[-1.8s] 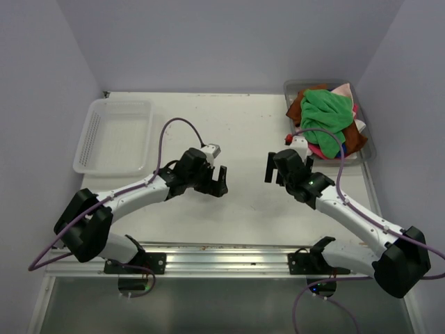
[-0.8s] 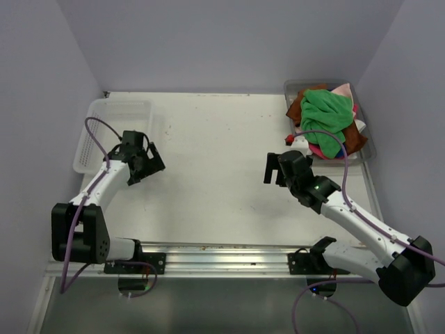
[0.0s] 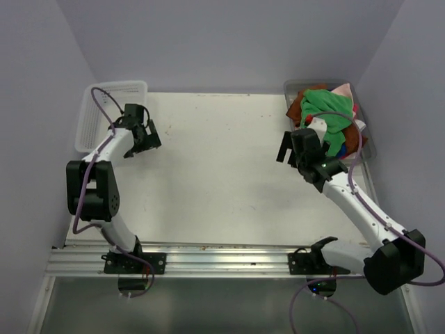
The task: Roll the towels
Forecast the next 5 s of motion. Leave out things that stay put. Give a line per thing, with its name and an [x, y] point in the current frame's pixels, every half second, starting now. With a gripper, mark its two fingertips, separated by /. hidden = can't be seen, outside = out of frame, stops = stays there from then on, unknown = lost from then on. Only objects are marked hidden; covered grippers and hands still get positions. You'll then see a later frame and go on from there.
green towel: [326, 120] [325, 121] [323, 122] [323, 122] [323, 123] [309, 130] [277, 157] [256, 176] [256, 177] [242, 176] [228, 175]
robot's left gripper: [134, 155]/[155, 147] [151, 145]/[174, 142] [159, 149]/[184, 148] [162, 153]/[186, 152] [161, 155]/[185, 154] [162, 153]/[185, 152] [153, 146]/[177, 141] [157, 149]/[180, 145] [231, 186]/[250, 196] [213, 183]/[213, 183] [186, 174]/[202, 176]
robot's right gripper: [284, 153]/[309, 159] [311, 123]/[332, 135] [321, 124]/[321, 124] [319, 104]/[333, 115] [324, 112]/[324, 112] [317, 96]/[317, 96] [227, 153]/[230, 152] [247, 171]/[265, 171] [295, 169]/[310, 179] [290, 174]/[305, 183] [274, 184]/[290, 191]

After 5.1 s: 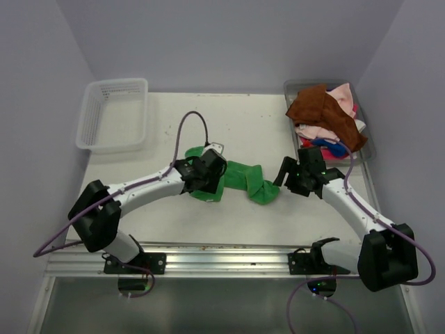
green towel: [228, 175] [227, 173] [226, 173] [225, 174] [223, 174] [225, 163] [228, 150] [229, 165] [228, 164] [220, 158] [219, 130]
robot's left gripper: [199, 182]/[212, 185] [211, 197]/[220, 202] [220, 196]/[220, 196] [206, 163]/[206, 163] [200, 159]/[200, 159] [169, 121]/[169, 121] [151, 120]/[151, 120] [157, 137]/[157, 137] [158, 140]/[158, 140] [160, 135]/[160, 135] [147, 83]/[147, 83]
robot's right gripper: [274, 183]/[291, 190] [274, 183]/[291, 190] [274, 184]/[291, 190] [250, 193]/[267, 188] [250, 197]/[252, 196] [267, 140]/[267, 140] [285, 128]/[290, 128] [269, 166]/[283, 168] [265, 183]/[276, 187] [271, 168]/[271, 168] [293, 109]/[293, 109]

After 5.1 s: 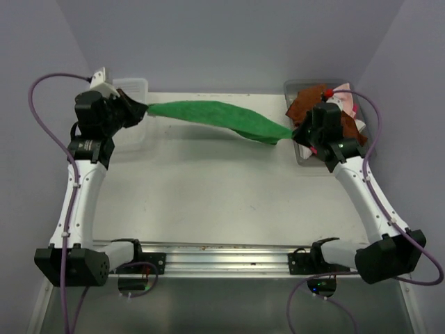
green towel: [220, 120] [230, 162] [232, 171] [232, 171] [232, 171] [232, 172] [231, 163] [229, 145] [230, 143] [228, 139] [229, 135]
robot's left gripper: [147, 107]/[147, 107] [159, 181]/[159, 181] [157, 181]/[157, 181] [158, 182]/[158, 182] [158, 182]/[158, 182] [158, 182]/[158, 182] [157, 174]/[157, 174] [137, 103]/[137, 103] [143, 111]/[143, 111] [149, 113]/[149, 113] [135, 98]/[135, 98]
robot's right gripper: [295, 133]/[295, 133] [290, 185]/[303, 191] [288, 198]/[300, 206] [283, 192]/[294, 199] [287, 192]/[293, 196] [291, 199]/[294, 201] [295, 188]/[295, 188] [316, 125]/[316, 125] [312, 121]/[312, 121] [300, 119]/[300, 119] [320, 113]/[320, 113]

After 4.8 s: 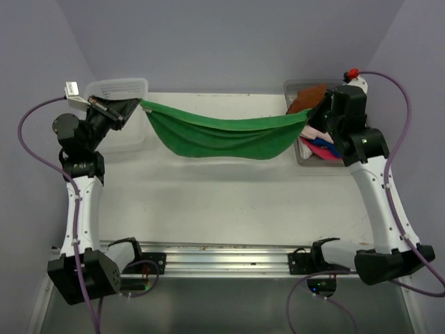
green towel: [225, 134] [238, 139] [232, 177] [225, 216] [256, 223] [254, 222] [252, 222] [246, 209] [237, 188] [238, 135] [239, 153]
robot's left gripper: [137, 99]/[137, 99] [125, 97]/[125, 97] [94, 128]/[94, 128] [116, 147]/[116, 147] [148, 151]/[148, 151] [182, 203]/[190, 201] [184, 225]/[193, 223] [186, 220]/[186, 220] [172, 167]/[172, 167] [149, 121]/[149, 121] [104, 119]/[104, 119]
robot's right gripper: [311, 113]/[311, 113] [346, 126]/[346, 126] [382, 155]/[382, 155] [315, 175]/[315, 175] [287, 153]/[287, 153] [290, 148]/[290, 148] [290, 154]/[290, 154] [291, 154]/[291, 154] [296, 153]/[296, 153] [324, 118]/[324, 118] [368, 126]/[368, 126]

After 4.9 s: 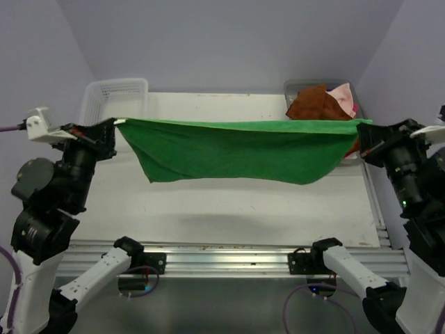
green towel: [241, 149] [230, 185] [227, 186] [227, 176] [227, 138] [226, 172] [224, 184] [220, 187] [218, 187] [219, 194] [220, 198]
robot's left gripper: [113, 117]/[113, 117] [123, 129]/[123, 129] [160, 152]/[160, 152] [154, 137]/[154, 137] [139, 116]/[139, 116] [113, 136]/[113, 136] [140, 152]/[140, 152] [151, 150]/[151, 150] [145, 151]/[145, 151] [141, 174]/[141, 174] [144, 195]/[144, 195]
robot's right gripper: [362, 122]/[362, 122] [329, 156]/[329, 156] [291, 159]/[291, 159] [292, 144]/[292, 144] [312, 132]/[312, 132] [338, 155]/[338, 155] [304, 171]/[304, 171] [286, 159]/[286, 159] [288, 160]/[288, 160] [290, 181]/[290, 181] [292, 196]/[292, 196]

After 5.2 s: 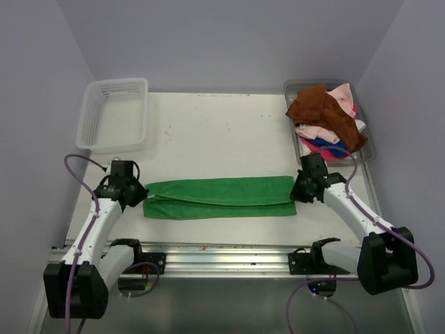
green towel: [220, 198] [220, 198] [220, 200] [220, 201] [220, 201] [220, 199] [217, 197] [218, 197] [224, 194] [237, 192] [220, 196]
robot's left gripper: [145, 196]/[145, 196] [144, 197]/[144, 197] [142, 201]/[142, 201] [137, 204]/[146, 195] [164, 192]/[168, 189] [164, 189]/[169, 186] [158, 185]/[165, 182] [155, 192]/[161, 189] [165, 188]/[171, 186] [183, 196]/[190, 193] [168, 197]/[174, 194]
robot's right gripper: [292, 198]/[292, 198] [293, 196]/[293, 196] [293, 205]/[293, 205] [289, 205]/[302, 211] [282, 193]/[284, 194] [282, 200]/[284, 200] [287, 195]/[298, 199] [286, 200]/[291, 201] [295, 194]/[295, 194] [298, 171]/[298, 171] [250, 164]/[250, 164]

